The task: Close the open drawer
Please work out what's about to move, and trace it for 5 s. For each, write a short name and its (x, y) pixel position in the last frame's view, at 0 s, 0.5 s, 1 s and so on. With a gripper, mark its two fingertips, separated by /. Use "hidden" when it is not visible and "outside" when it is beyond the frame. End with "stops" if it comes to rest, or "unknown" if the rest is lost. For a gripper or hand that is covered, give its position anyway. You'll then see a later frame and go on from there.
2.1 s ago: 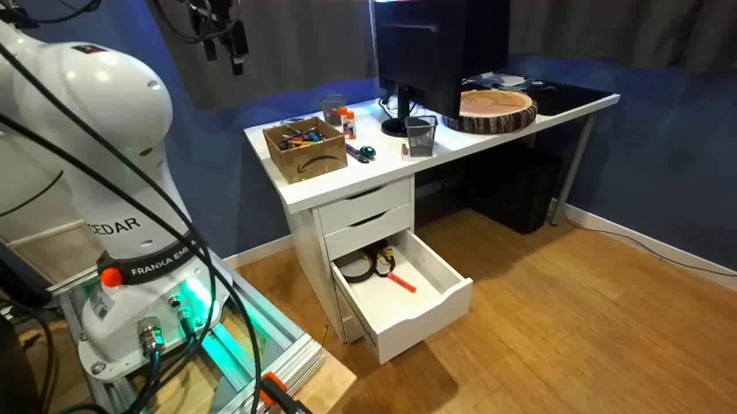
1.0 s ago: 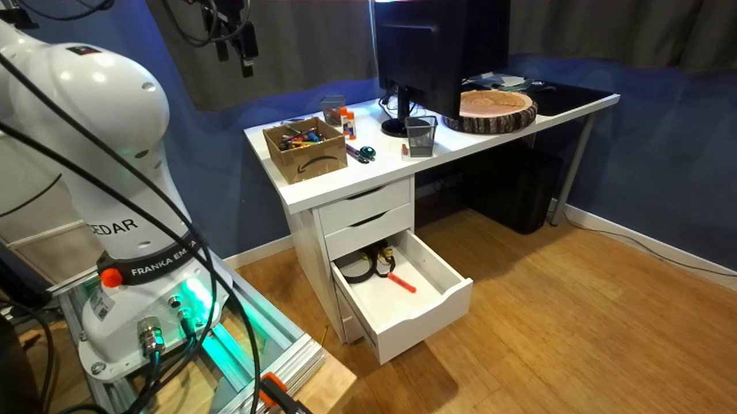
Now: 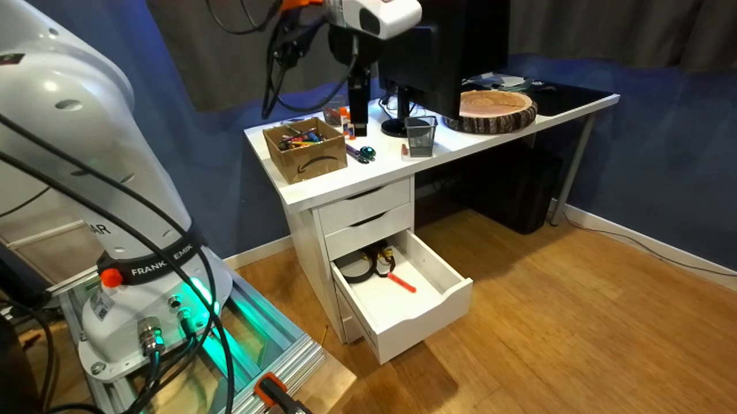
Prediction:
gripper: (363, 135)/(364, 105) (370, 184)/(378, 156) (369, 183)/(378, 155) (394, 229)/(413, 203) (426, 282)/(451, 260) (449, 306)/(464, 295) (463, 299)/(463, 299) (463, 300)/(464, 300) (464, 301)/(464, 301) (462, 305)/(463, 305) (458, 298)/(458, 298)

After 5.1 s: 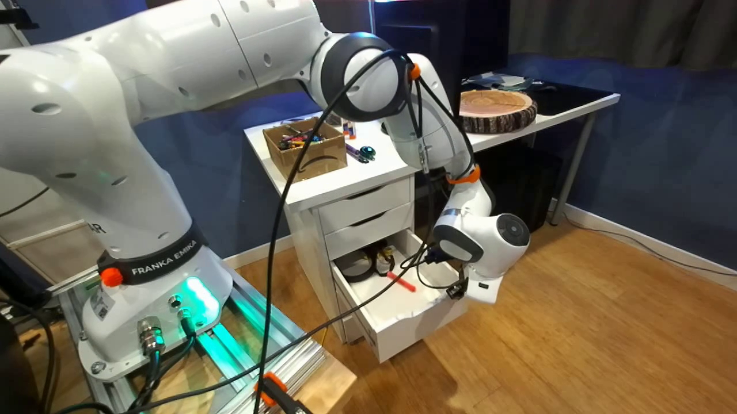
white drawer: (398, 293) (393, 287) (386, 279) (384, 277) (381, 274) (379, 271) (377, 268) (375, 265) stops
gripper: (457, 297)/(457, 297) (447, 286)/(448, 286) (430, 270)/(430, 270) (419, 256)/(419, 256) (419, 255)/(419, 255) (420, 263)/(420, 263) (412, 257)/(412, 257) (402, 240)/(403, 240) (401, 237)/(401, 237) (408, 248)/(408, 248) (400, 245)/(400, 245)

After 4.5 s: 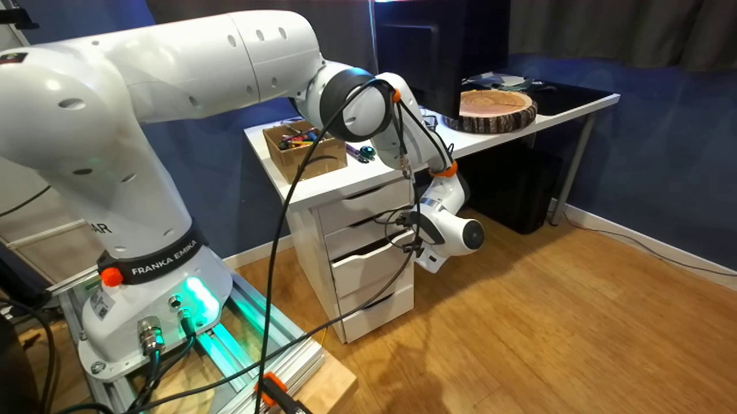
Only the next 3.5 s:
gripper: (408, 248)/(408, 248) (400, 245)/(400, 245) (400, 244)/(400, 244) (400, 241)/(400, 241) (395, 230)/(395, 230) (408, 244)/(409, 244) (395, 253)/(399, 250) (395, 249)/(403, 234)

